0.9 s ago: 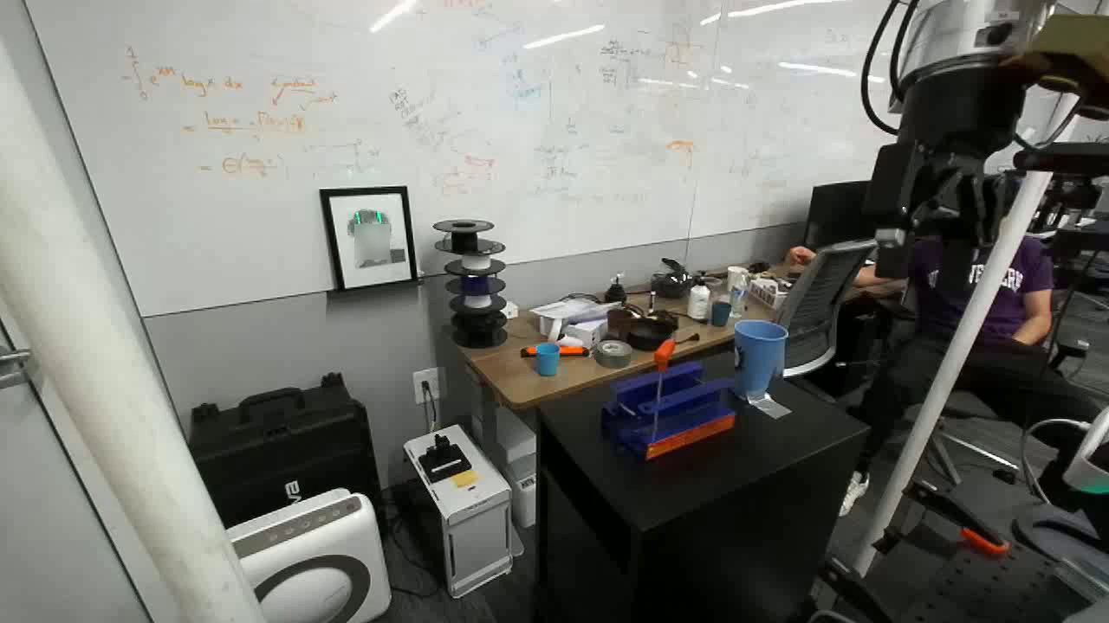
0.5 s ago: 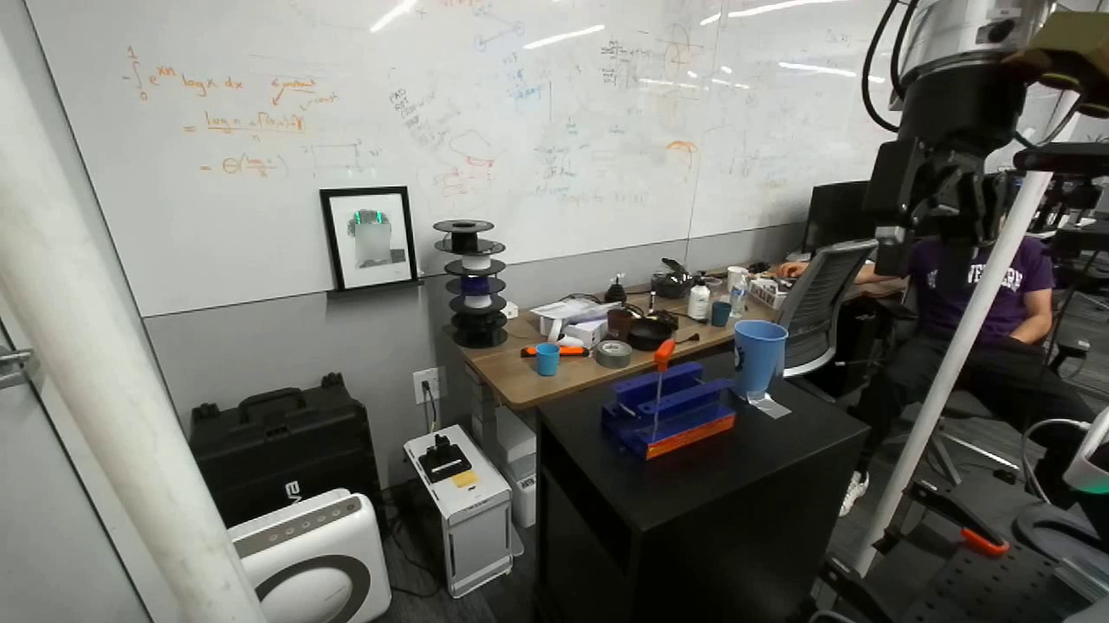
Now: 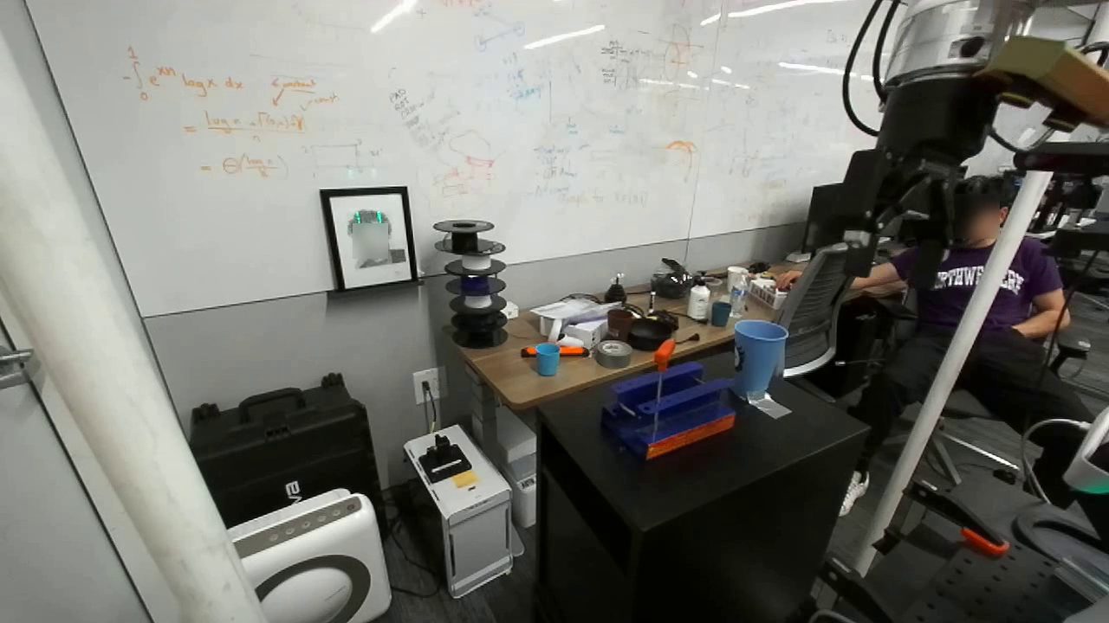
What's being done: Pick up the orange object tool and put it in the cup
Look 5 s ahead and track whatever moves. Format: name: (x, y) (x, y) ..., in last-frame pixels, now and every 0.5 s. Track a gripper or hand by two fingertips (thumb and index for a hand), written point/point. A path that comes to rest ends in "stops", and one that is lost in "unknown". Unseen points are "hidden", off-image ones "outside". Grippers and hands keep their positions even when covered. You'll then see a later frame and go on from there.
orange T-handle hex key: (660, 379) (660, 379) (660, 379) (660, 379) (662, 379) (676, 372) (690, 346) (733, 318) (775, 290) (777, 287) (754, 326)
hand on the left: (785, 286)/(773, 284) (772, 279)/(758, 277) (798, 267)/(787, 262) (803, 270)/(793, 266) (856, 226)/(852, 221) (959, 265)/(968, 265) (908, 352)/(910, 359) (958, 274)/(963, 277) (1008, 197)/(1017, 195) (1020, 181)/(1031, 176) (1012, 192)/(1024, 186)
hand on the right: (1017, 327)/(1009, 332) (1014, 317)/(1007, 323) (1017, 325)/(1007, 331) (1002, 336)/(989, 346) (1012, 341)/(1002, 349) (1023, 361)/(1013, 372) (1029, 387)/(1019, 398) (1042, 304)/(1030, 308) (1054, 220)/(1042, 218) (1057, 189)/(1043, 184) (1055, 194)/(1041, 187)
gripper: (915, 286)/(855, 278) (805, 307)/(747, 300) (738, 334)/(683, 328) (706, 347)/(653, 341) (676, 360)/(650, 358) (677, 354)/(666, 354) (687, 322)/(676, 323) (738, 248)/(726, 248) (796, 249)/(784, 248) (782, 263)/(771, 263) (759, 316)/(748, 315)

